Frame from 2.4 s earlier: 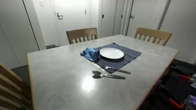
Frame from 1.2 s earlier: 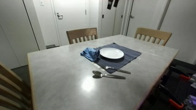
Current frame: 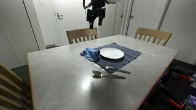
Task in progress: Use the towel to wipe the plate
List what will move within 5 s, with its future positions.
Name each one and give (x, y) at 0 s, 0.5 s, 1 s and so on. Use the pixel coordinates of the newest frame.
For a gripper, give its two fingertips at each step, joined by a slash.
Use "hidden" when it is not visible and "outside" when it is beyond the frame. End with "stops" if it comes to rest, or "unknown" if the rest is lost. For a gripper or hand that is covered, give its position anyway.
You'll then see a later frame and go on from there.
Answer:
blue towel: (91, 54) (91, 54) (91, 54) (91, 54) (91, 54) (91, 54) (90, 54) (90, 53) (95, 49) (99, 45) (102, 42)
gripper: (99, 26)/(91, 29) (94, 42)/(86, 47) (97, 47)/(88, 52) (97, 51)/(87, 55) (97, 50)/(88, 54) (97, 51)/(89, 55) (95, 54)/(92, 55) (93, 52)/(92, 53) (94, 46)/(93, 47) (97, 40)/(96, 40) (107, 41)/(106, 41)

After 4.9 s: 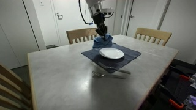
blue towel: (103, 41) (102, 46) (101, 51) (103, 50) (106, 50) (112, 50) (119, 52) (113, 55) (106, 56) (103, 55) (110, 54)
gripper: (106, 40)/(105, 41) (107, 46)/(106, 46) (104, 51)/(103, 51) (106, 52)/(105, 52) (108, 51)/(107, 51) (113, 50)/(113, 50) (122, 52)/(122, 53) (116, 54)/(116, 54) (109, 56)/(109, 56) (104, 54)/(103, 54) (110, 50)/(109, 51)

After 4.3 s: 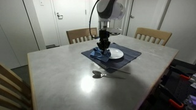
blue towel: (101, 55) (107, 54) (114, 54) (120, 53) (114, 55) (108, 56) (103, 54) (103, 54) (110, 56) (114, 56) (111, 53)
metal fork: (114, 68) (114, 68) (114, 68) (114, 68) (114, 68) (113, 68) (109, 67) (107, 66) stops
gripper: (104, 55)/(104, 55) (107, 52)/(106, 52) (117, 51)/(116, 52) (122, 54)/(122, 55) (116, 57)/(116, 57) (111, 58)/(110, 58) (105, 56)/(105, 56) (105, 55)/(104, 56) (113, 58)/(112, 58) (117, 57)/(116, 57) (118, 55)/(117, 56)

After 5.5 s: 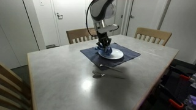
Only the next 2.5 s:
blue towel: (104, 50) (89, 46) (83, 50) (83, 53) stops
gripper: (107, 52)/(107, 52) (93, 46)/(92, 46) (87, 49)/(85, 50) (87, 54)/(86, 54) (86, 53)/(84, 54) (91, 45)/(83, 48)

